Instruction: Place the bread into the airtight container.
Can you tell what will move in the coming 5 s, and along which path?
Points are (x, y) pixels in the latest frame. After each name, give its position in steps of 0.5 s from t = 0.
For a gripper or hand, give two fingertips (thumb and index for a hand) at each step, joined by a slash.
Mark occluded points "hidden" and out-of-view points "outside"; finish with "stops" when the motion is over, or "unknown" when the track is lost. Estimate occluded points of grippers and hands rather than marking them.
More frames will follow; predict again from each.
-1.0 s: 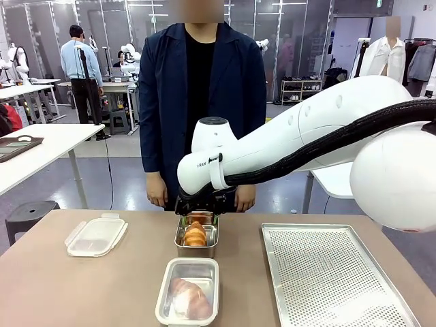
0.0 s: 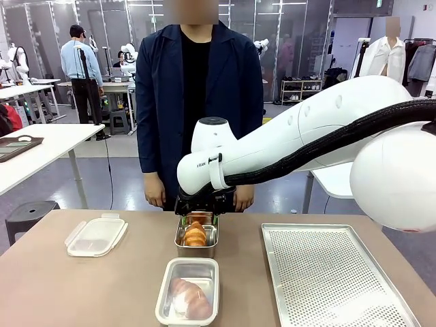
translucent plastic lid: (96, 236) (96, 236) (96, 236) (97, 235) (148, 194) (190, 202) (197, 224) (197, 229) stops
hand on the left: (164, 202)/(161, 207) (161, 203)/(158, 208) (154, 205)/(149, 210) (134, 209)/(120, 215) (158, 169)/(151, 175) (174, 193)/(168, 200) (176, 219)/(170, 228) (180, 229)/(174, 240) (187, 243)/(183, 258) (196, 240)/(195, 255) (195, 240)/(195, 255)
hand on the right: (234, 205)/(236, 211) (231, 204)/(233, 210) (222, 202)/(225, 209) (197, 200)/(198, 209) (183, 179)/(186, 192) (208, 198)/(218, 207) (212, 220)/(226, 229) (211, 229)/(223, 241) (211, 239)/(215, 258) (194, 206)/(193, 218) (189, 211)/(192, 221)
robot's right gripper: (212, 223)/(185, 223) (212, 215)/(184, 215) (235, 159)/(206, 159) (296, 119)/(264, 123) (380, 75)/(341, 82) outside/(414, 78) outside/(423, 97) outside/(423, 94) stops

